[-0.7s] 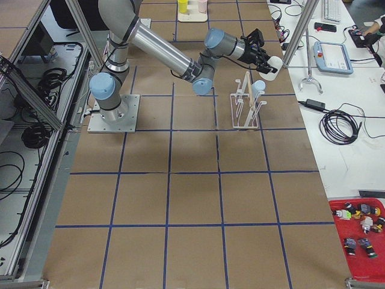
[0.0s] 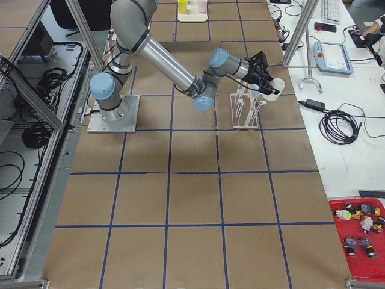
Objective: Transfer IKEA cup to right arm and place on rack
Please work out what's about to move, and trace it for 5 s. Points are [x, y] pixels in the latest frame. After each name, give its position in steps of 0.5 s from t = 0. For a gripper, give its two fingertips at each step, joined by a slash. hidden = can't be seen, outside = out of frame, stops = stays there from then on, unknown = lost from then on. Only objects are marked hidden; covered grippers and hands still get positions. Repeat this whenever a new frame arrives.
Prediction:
white cup: [274, 89] [271, 93] [268, 97] [265, 101] [263, 105] [261, 108] stops
robot's right gripper: [277, 83]/[279, 92] [276, 88]/[278, 98] [270, 90]/[272, 100] [268, 91]/[269, 101] [266, 89]/[268, 102] [268, 84]/[270, 97] [269, 58]/[275, 70] [263, 44]/[268, 56] [248, 42]/[253, 55] [225, 44]/[228, 58] [204, 42]/[206, 55]

